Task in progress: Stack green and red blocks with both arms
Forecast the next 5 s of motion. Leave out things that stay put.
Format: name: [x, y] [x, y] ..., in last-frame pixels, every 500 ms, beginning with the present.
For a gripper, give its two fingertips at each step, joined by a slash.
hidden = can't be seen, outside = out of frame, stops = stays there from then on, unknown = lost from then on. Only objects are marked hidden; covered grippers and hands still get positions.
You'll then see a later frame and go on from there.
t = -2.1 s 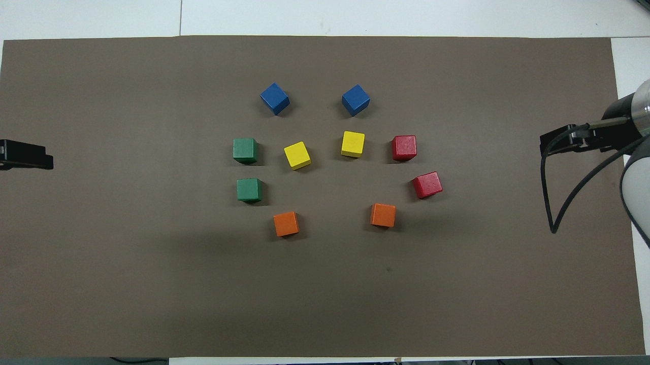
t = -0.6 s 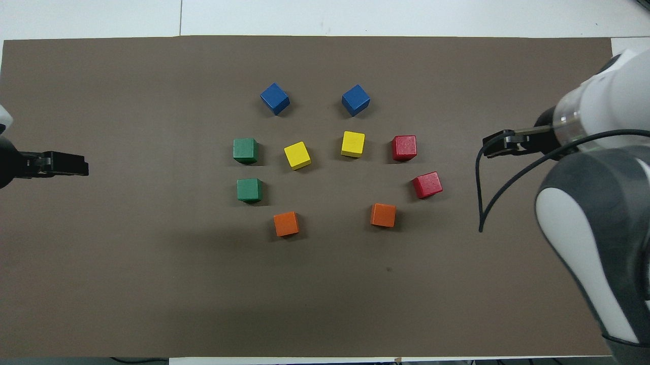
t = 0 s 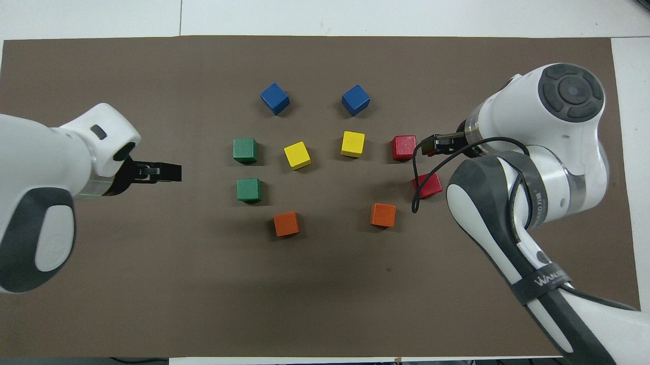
green block: [249, 190] [249, 190] [249, 190] [249, 190] [249, 190] [245, 187] [179, 185] [88, 187] [87, 192] stops
red block: [428, 185] [428, 185] [428, 185] [428, 185] [428, 185] [431, 184] [470, 171] [523, 154] stops
robot's left gripper: [175, 174]/[129, 174] [247, 177]/[208, 177] [264, 179]/[228, 181] [271, 183]/[235, 186] [270, 188]/[239, 190] [262, 187]/[242, 188] [195, 174]/[174, 177] [97, 186]/[76, 187] [101, 194]/[80, 194] [106, 194]/[86, 193] [98, 193]/[71, 191]
robot's right gripper: [473, 148]/[431, 150] [459, 164]/[421, 167] [450, 173]/[413, 178] [449, 175]/[413, 182] [447, 178]/[412, 185] [440, 181]/[416, 186] [498, 157]/[477, 159] [540, 151]/[519, 152] [533, 155]/[512, 155] [532, 157]/[511, 157] [562, 150]/[524, 153]

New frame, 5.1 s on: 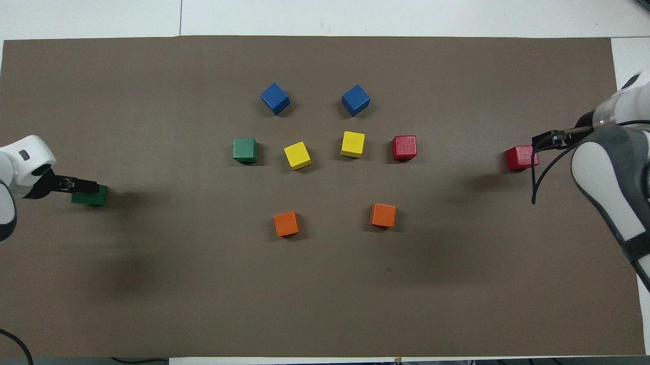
green block: [245, 150] [245, 150] [245, 150] [245, 150] [244, 151] [235, 149] [186, 144] [72, 159] [66, 173] [72, 185] [72, 188]
red block: [404, 147] [404, 147] [404, 147] [404, 147] [404, 147] [408, 147] [440, 141] [527, 125] [535, 139] [533, 152] [533, 155]
robot's left gripper: [94, 188]/[61, 185] [103, 144]/[63, 144] [208, 123]/[169, 123] [250, 132]/[215, 129] [259, 143]/[226, 139] [253, 145]/[234, 143] [203, 129]/[181, 129] [86, 148]/[63, 145] [79, 173]/[57, 170] [85, 178]/[63, 174] [84, 182]/[63, 178]
robot's right gripper: [577, 144]/[535, 147] [509, 122]/[463, 126] [446, 129]/[405, 130] [434, 131]/[395, 130] [426, 136]/[390, 135] [423, 143]/[390, 142] [440, 139]/[419, 140] [539, 115]/[515, 118] [551, 131]/[528, 133] [540, 145]/[518, 146] [543, 150]/[521, 151]

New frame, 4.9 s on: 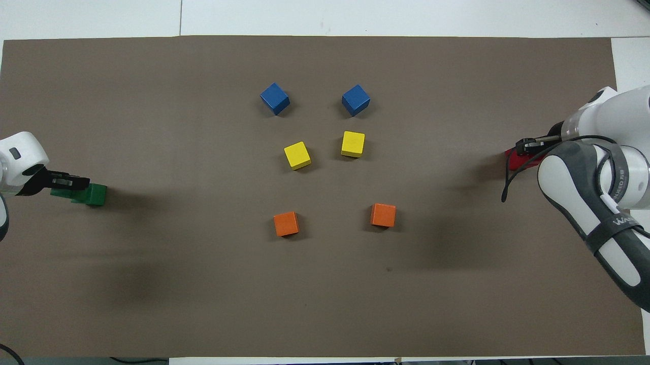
robot's left gripper: [83, 181]/[61, 177] [86, 183]/[65, 180] [86, 183]/[64, 179] [87, 182]/[50, 174] [57, 166]/[15, 160] [37, 146]/outside [23, 158]/outside [32, 164]/outside [51, 160]/outside [46, 157]/outside [46, 157]/outside
robot's right gripper: [542, 149]/[520, 151] [547, 151]/[525, 152] [546, 152]/[524, 153] [545, 152]/[524, 153] [545, 153]/[523, 154] [554, 152]/[517, 154] [557, 150]/[518, 152] [570, 140]/[523, 145] [595, 169]/[540, 172] [597, 170]/[542, 173] [605, 166]/[550, 168]

